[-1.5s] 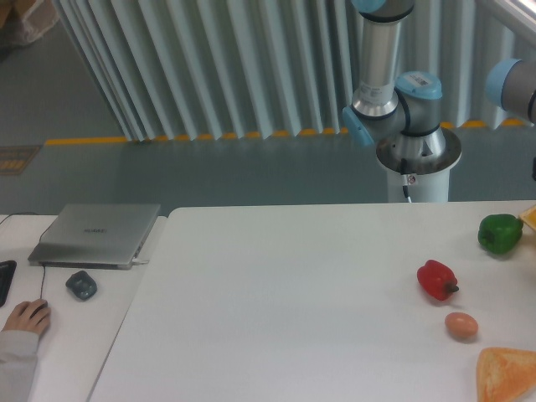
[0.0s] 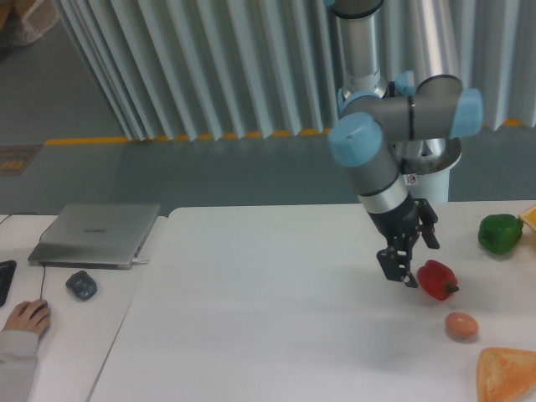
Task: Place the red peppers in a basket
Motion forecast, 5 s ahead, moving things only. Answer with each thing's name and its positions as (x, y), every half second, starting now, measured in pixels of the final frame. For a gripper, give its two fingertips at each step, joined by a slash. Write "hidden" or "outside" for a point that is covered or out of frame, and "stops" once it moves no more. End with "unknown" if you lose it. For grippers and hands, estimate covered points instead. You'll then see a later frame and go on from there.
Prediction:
red bell pepper: (437, 280) (437, 280) (437, 280) (437, 280) (437, 280) (439, 278) (443, 273) (492, 239) hidden hidden hidden
gripper: (408, 289)/(427, 253) (424, 271)/(450, 235) (426, 278)/(449, 241) (430, 294)/(451, 257) (433, 298)/(453, 261) (436, 298)/(453, 264) (442, 289)/(452, 264) (483, 255)/(491, 231) outside outside outside

